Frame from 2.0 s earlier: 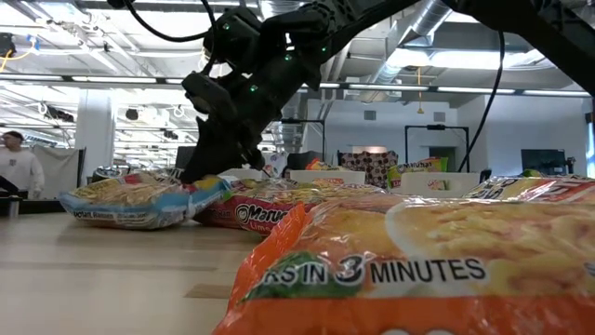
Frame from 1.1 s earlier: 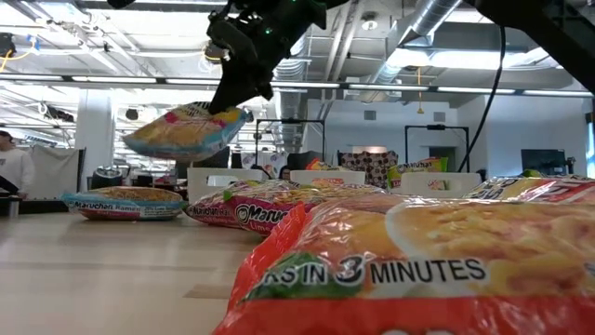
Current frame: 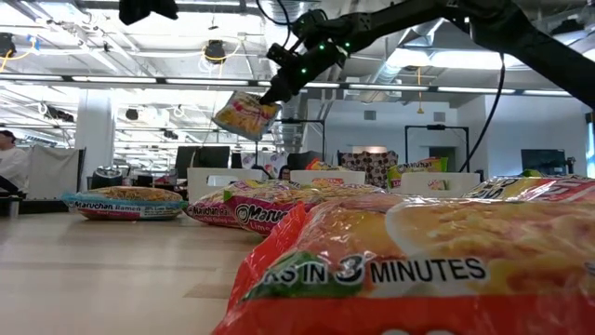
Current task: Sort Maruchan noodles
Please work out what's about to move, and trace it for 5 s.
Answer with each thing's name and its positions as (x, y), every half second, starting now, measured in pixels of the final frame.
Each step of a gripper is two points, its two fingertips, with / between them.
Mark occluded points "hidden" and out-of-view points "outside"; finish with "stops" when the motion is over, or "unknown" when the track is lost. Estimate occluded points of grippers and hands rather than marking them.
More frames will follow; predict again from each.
light blue Maruchan ramen packet: (246, 115) (240, 136) (244, 152) (247, 167) (247, 168) (241, 182) stops
robot's left gripper: (179, 19)/(180, 15) (200, 20)/(202, 16) (200, 20)/(202, 16) (201, 19)/(202, 15) (199, 20)/(200, 16) (196, 23)/(197, 19) (191, 27)/(192, 23) (191, 26)/(192, 23) (192, 19)/(193, 15) (186, 5)/outside (177, 7)/(176, 2)
robot's right gripper: (260, 100)/(260, 100) (253, 126)/(253, 126) (254, 141)/(254, 141) (253, 154)/(253, 154) (254, 155)/(254, 152) (260, 145)/(261, 138) (283, 105)/(286, 99) (319, 68)/(324, 67) (353, 29)/(359, 31) (375, 38)/(381, 42) (390, 85)/(400, 90)

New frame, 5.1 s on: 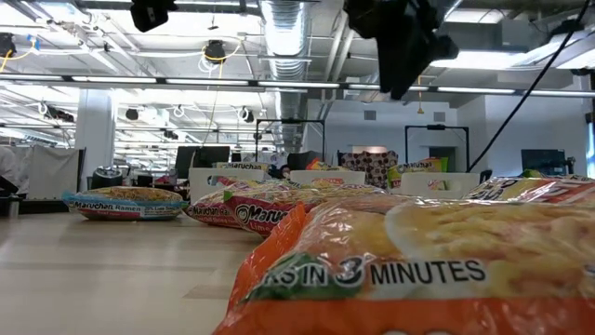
pink and green Maruchan ramen packet: (238, 205) (238, 205) (238, 205) (238, 205) (238, 205) (237, 205) (230, 203) (226, 204) (226, 206) (265, 164) (318, 138)
robot's left gripper: (177, 7)/(176, 2) (176, 7)/(175, 2) (175, 8)/(174, 2) (175, 8)/(174, 3) (175, 8)/(174, 3) (175, 8)/(174, 3) (175, 8)/(174, 3) (175, 9)/(174, 3) (174, 9)/(173, 4) (174, 16)/(173, 11) (174, 19)/(174, 15)
robot's right gripper: (384, 95)/(395, 102) (285, 91)/(296, 109) (279, 93)/(290, 113) (280, 107)/(292, 127) (264, 153)/(277, 168) (274, 170)/(289, 185) (278, 189)/(295, 203) (262, 210)/(275, 220) (265, 198)/(265, 199) (289, 143)/(289, 143) (340, 113)/(340, 113)

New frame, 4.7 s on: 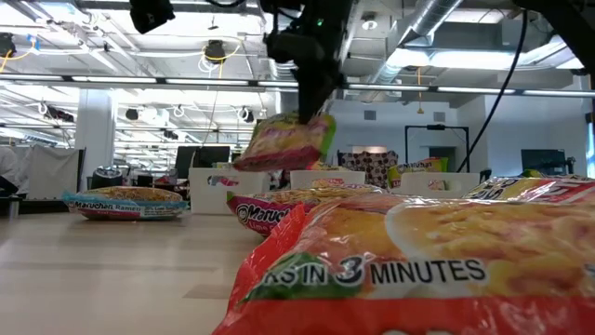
pink and green Maruchan ramen packet: (284, 142) (341, 136) (397, 129) (423, 143) (428, 165) (424, 171) (424, 185) stops
robot's left gripper: (174, 16)/(173, 11) (174, 20)/(174, 16) (180, 24)/(179, 20) (193, 19)/(193, 15) (193, 23)/(193, 19) (193, 23)/(193, 19) (193, 22)/(193, 19) (191, 28)/(192, 24) (181, 52)/(186, 43) (173, 95)/(180, 84) (160, 146)/(169, 133)
robot's right gripper: (304, 125)/(304, 125) (360, 108)/(360, 108) (409, 98)/(409, 98) (435, 130)/(435, 130) (423, 156)/(423, 156) (419, 157)/(419, 156) (424, 156)/(425, 153) (421, 132)/(424, 130) (418, 131)/(422, 129) stops

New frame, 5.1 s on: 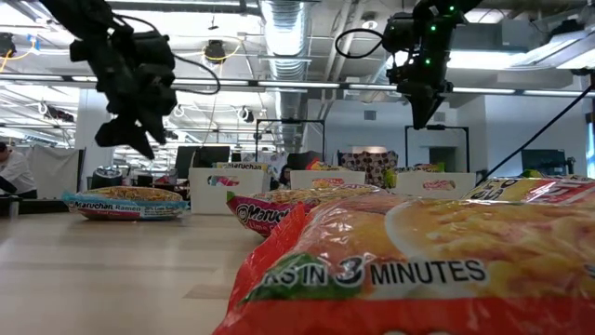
light blue Maruchan ramen packet: (125, 203) (125, 203) (125, 203) (127, 199) (125, 195) (138, 194) (179, 183) (211, 156) (225, 136) (230, 168) (231, 184)
robot's left gripper: (156, 154)/(166, 141) (120, 187)/(135, 178) (111, 192)/(127, 184) (104, 207)/(119, 200) (98, 216)/(104, 213) (126, 193)/(126, 193) (184, 154)/(184, 154) (209, 122)/(209, 122) (216, 111)/(216, 111) (224, 145)/(224, 145) (232, 163)/(232, 163)

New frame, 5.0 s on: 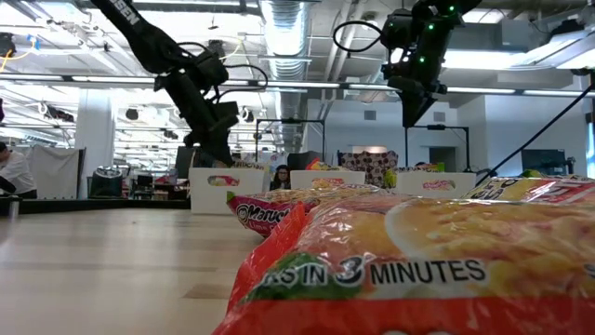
robot's left gripper: (232, 163)/(232, 163) (231, 166)/(234, 165) (232, 137)/(238, 136) (245, 96)/(250, 88) (242, 96)/(247, 87) (232, 78)/(234, 66) (207, 50)/(207, 34) (183, 59)/(183, 44) (183, 60)/(184, 46) (183, 64)/(184, 51) (183, 68)/(185, 56)
robot's right gripper: (403, 128)/(408, 127) (403, 128)/(408, 127) (402, 128)/(408, 127) (425, 128)/(430, 131) (492, 124)/(494, 133) outside outside outside outside (589, 171)/(589, 171) (449, 109)/(449, 110)

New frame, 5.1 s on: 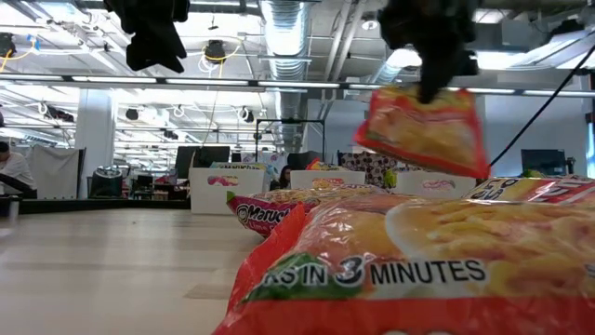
orange Maruchan ramen packet: (424, 130) (395, 113) (365, 96) (336, 79) (326, 124) (323, 154) (325, 164) (326, 173) (325, 184) stops
robot's left gripper: (183, 69)/(185, 57) (190, 74)/(195, 66) (209, 57)/(214, 53) (209, 51)/(215, 48) (208, 52)/(215, 48) (207, 52)/(214, 49) (207, 52)/(214, 49) (207, 53)/(214, 49) (207, 52)/(214, 49) (204, 57)/(211, 54) (202, 59)/(209, 56)
robot's right gripper: (426, 105)/(426, 105) (352, 94)/(352, 95) (336, 71)/(336, 71) (339, 69)/(340, 69) (323, 111)/(324, 111) (322, 141)/(322, 141) (333, 154)/(333, 154) (332, 155)/(336, 154) (309, 133)/(313, 138) (316, 184)/(321, 189) (325, 197)/(330, 197)

